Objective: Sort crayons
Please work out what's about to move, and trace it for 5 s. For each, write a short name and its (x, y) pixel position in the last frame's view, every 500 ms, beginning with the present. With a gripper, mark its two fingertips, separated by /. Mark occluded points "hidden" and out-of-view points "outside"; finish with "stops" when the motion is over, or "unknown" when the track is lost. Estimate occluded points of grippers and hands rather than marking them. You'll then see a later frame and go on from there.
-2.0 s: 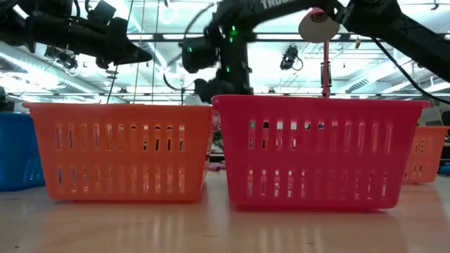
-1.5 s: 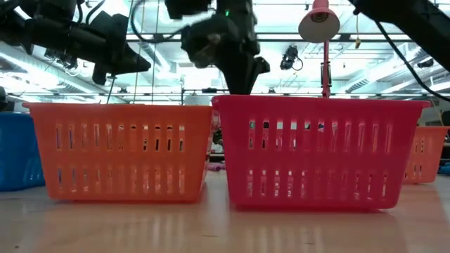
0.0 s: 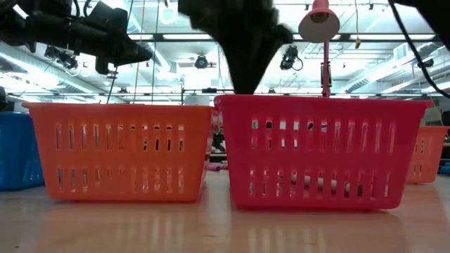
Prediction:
robot's left gripper: (150, 57)/(152, 55) (148, 70)/(150, 68) (145, 81)/(147, 79) (157, 93)/(159, 92) (178, 124)/(180, 124) (174, 137)/(175, 137) (189, 151)/(192, 152) (189, 165)/(192, 167) (191, 167)/(191, 167) (201, 156)/(201, 156) (248, 120)/(248, 120)
robot's right gripper: (242, 96)/(250, 96) (214, 117)/(220, 115) (219, 136)/(225, 136) (227, 129)/(231, 128) (239, 112)/(244, 112) (237, 114)/(241, 116) (236, 114)/(239, 116) (236, 114)/(239, 116) (239, 120)/(242, 121) (241, 121)/(244, 123) (288, 103)/(292, 103)

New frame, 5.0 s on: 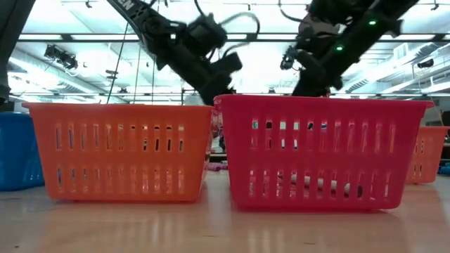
red crayon: hidden (314, 91) (319, 87) (332, 76) hidden hidden hidden hidden hidden hidden hidden
robot's left gripper: (248, 120)/(248, 120) (301, 90)/(301, 92) (331, 78)/(330, 81) (339, 65)/(338, 69) (354, 61)/(351, 67) (353, 72)/(347, 89) (279, 86)/(275, 92) (206, 131)/(204, 132) (183, 148)/(184, 149) (153, 157)/(153, 159) (142, 150)/(141, 154)
robot's right gripper: (288, 103)/(292, 103) (302, 92)/(306, 96) (303, 87)/(307, 91) stops

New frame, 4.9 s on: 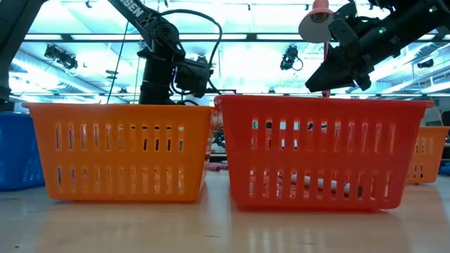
orange crayon: hidden hidden hidden hidden hidden hidden hidden (170, 91) (177, 65) hidden (155, 184)
robot's left gripper: (143, 151)/(142, 155) (116, 154)/(117, 157) (123, 148)/(125, 151) (118, 160)/(120, 163) (118, 163)/(118, 164) (130, 151)/(130, 151) (153, 129)/(153, 128) (166, 92)/(167, 90) (185, 67)/(188, 63) (159, 100)/(165, 93) (147, 94)/(160, 78)
robot's right gripper: (305, 86)/(309, 89) (306, 85)/(309, 89) (304, 83)/(307, 87) (303, 81)/(307, 86) (303, 81)/(307, 86) (303, 81)/(307, 86) (303, 81)/(306, 85) (305, 78)/(308, 83) (300, 68)/(302, 72) (296, 62)/(296, 66) (295, 60)/(295, 64)

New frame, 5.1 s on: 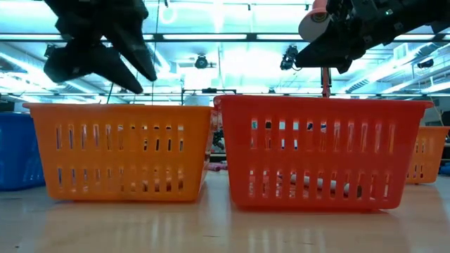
robot's left gripper: (141, 92)/(153, 79) (91, 116)/(98, 120) (84, 128)/(89, 133) (75, 142)/(76, 147) (73, 148)/(72, 153) (71, 153)/(71, 158) (75, 159)/(76, 163) (74, 160)/(74, 163) (94, 159)/(96, 160) (131, 162)/(136, 164) (169, 148)/(174, 148)
robot's right gripper: (295, 59)/(295, 64) (294, 58)/(294, 63) (303, 66)/(302, 72) (303, 54)/(301, 61) (304, 53)/(302, 60) (304, 53)/(302, 60) (305, 52)/(302, 59) (305, 52)/(302, 59) (304, 51)/(302, 58) stops

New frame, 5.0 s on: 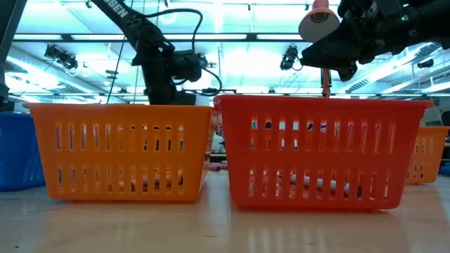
robot's left gripper: (169, 148)/(174, 148) (166, 155)/(171, 158) (157, 157)/(166, 160) (156, 168)/(160, 169) (165, 156)/(165, 156) (142, 140)/(142, 141) (132, 146)/(136, 146) (121, 156)/(132, 158) (120, 166)/(129, 167) (123, 167)/(124, 167) (130, 157)/(131, 157)
robot's right gripper: (302, 55)/(300, 61) (302, 53)/(300, 60) (302, 53)/(300, 60) (304, 49)/(301, 56) (304, 51)/(302, 58) (306, 55)/(304, 62) (306, 50)/(304, 57) (307, 48)/(305, 56) stops

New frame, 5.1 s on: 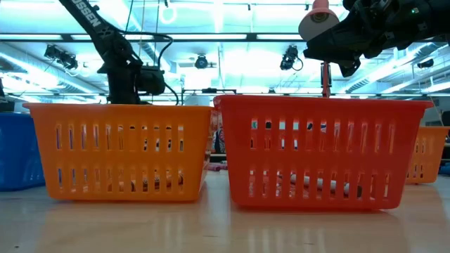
grey-blue marker: hidden hidden (105, 96) (28, 74) hidden hidden hidden hidden hidden hidden hidden
robot's left gripper: (130, 155)/(132, 155) (135, 130)/(136, 129) (107, 97)/(108, 95) (47, 81)/(49, 78) (24, 124)/(29, 121) (23, 93)/(33, 84) (86, 107)/(93, 107) (97, 139)/(103, 142) (103, 145)/(108, 147) (98, 156)/(104, 158) (97, 159)/(103, 160)
robot's right gripper: (307, 46)/(304, 53) (309, 46)/(306, 53) (309, 52)/(307, 58) (297, 36)/(296, 42) (290, 35)/(289, 40) (290, 35)/(289, 40) (290, 33)/(289, 39) (290, 30)/(289, 36) stops

